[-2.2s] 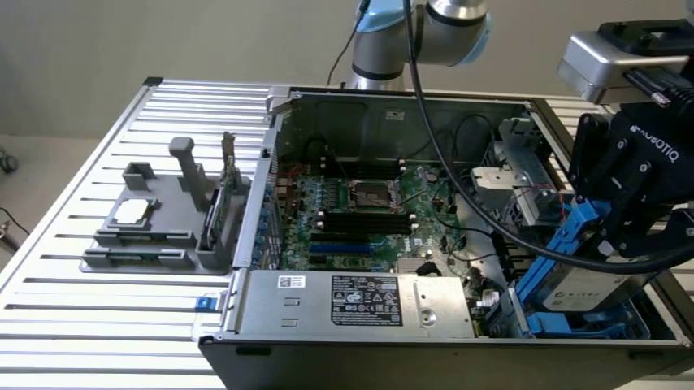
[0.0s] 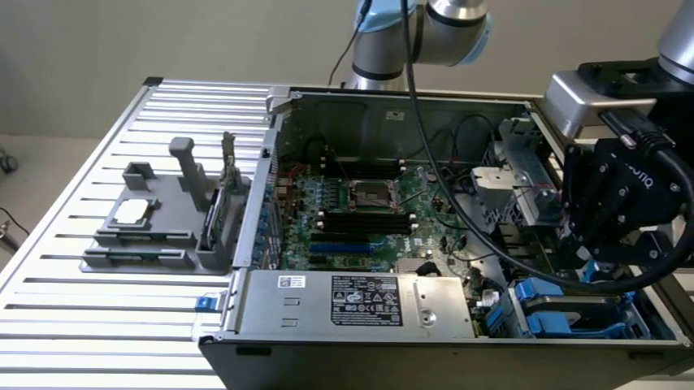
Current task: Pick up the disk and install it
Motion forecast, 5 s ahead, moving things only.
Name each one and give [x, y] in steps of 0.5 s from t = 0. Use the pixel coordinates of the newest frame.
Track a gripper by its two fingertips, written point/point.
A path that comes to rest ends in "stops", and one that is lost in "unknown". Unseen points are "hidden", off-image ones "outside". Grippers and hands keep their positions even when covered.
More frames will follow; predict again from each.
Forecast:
gripper: [560, 269]/[561, 271] [559, 274]/[559, 274] [557, 277]/[558, 279] [553, 279]/[557, 286] [549, 283]/[553, 290] [547, 286]/[550, 293] [546, 287]/[550, 294] [545, 288]/[549, 296] [545, 290]/[548, 297] [546, 288]/[550, 295] [550, 284]/[554, 291]

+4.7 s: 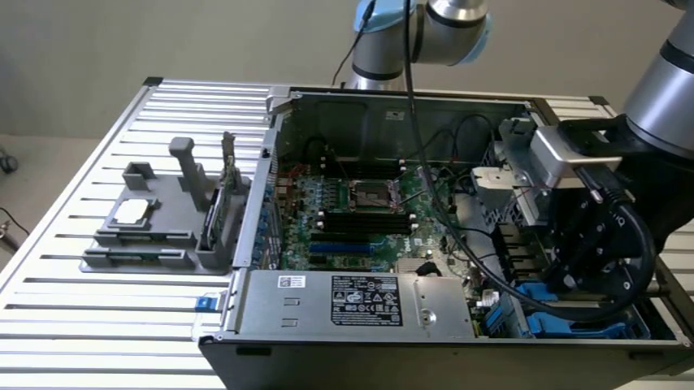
gripper: [548, 286]/[551, 294] [553, 282]/[556, 289] [563, 272]/[567, 280] [568, 268]/[573, 275] [575, 262]/[579, 269] [579, 259]/[584, 267] stops

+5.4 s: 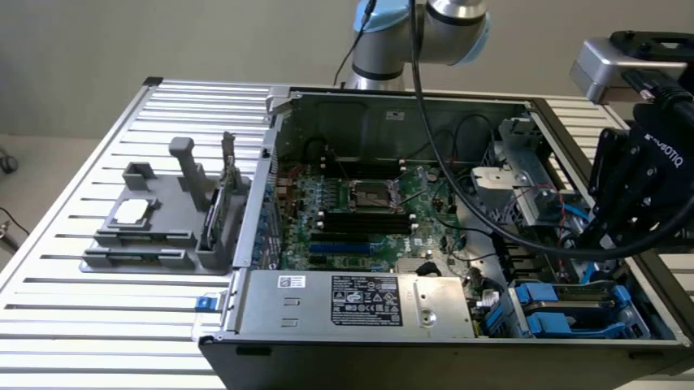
gripper: [580, 257]/[583, 265] [579, 257]/[582, 265] [579, 257]/[580, 264] [578, 257]/[579, 264] [577, 256]/[578, 263] [576, 256]/[576, 262] [576, 255]/[575, 262] [575, 255]/[574, 261] stops

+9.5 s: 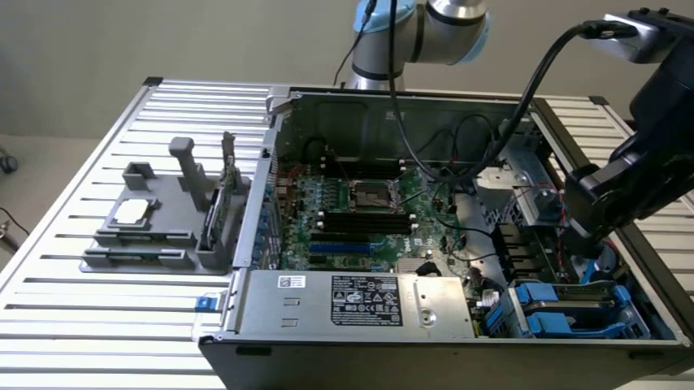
gripper: [570, 252]/[563, 254] [569, 251]/[562, 253] [568, 251]/[561, 252] [568, 250]/[560, 251] [567, 250]/[560, 250] [571, 250]/[563, 250] [577, 250]/[569, 250] [583, 250]/[574, 250] [587, 250]/[578, 250] [596, 250]/[587, 250] [610, 250]/[601, 249]

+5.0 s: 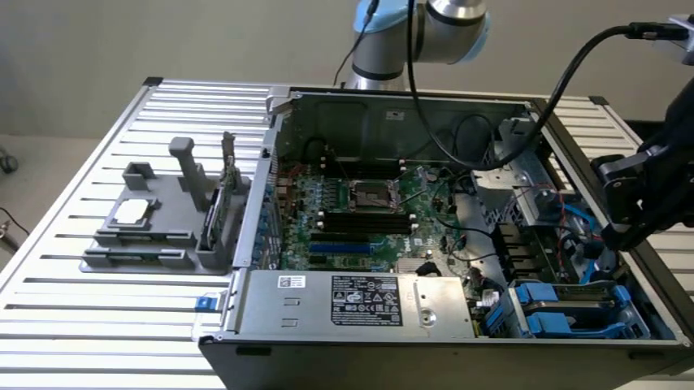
gripper: [610, 250]/[601, 249] [616, 250]/[607, 249] [616, 250]/[607, 249] [616, 250]/[608, 249] [617, 251]/[608, 249] [616, 252]/[607, 250] [615, 254]/[606, 251] [614, 257]/[605, 255] [612, 260]/[603, 257] [611, 263]/[601, 260] [609, 265]/[600, 262]

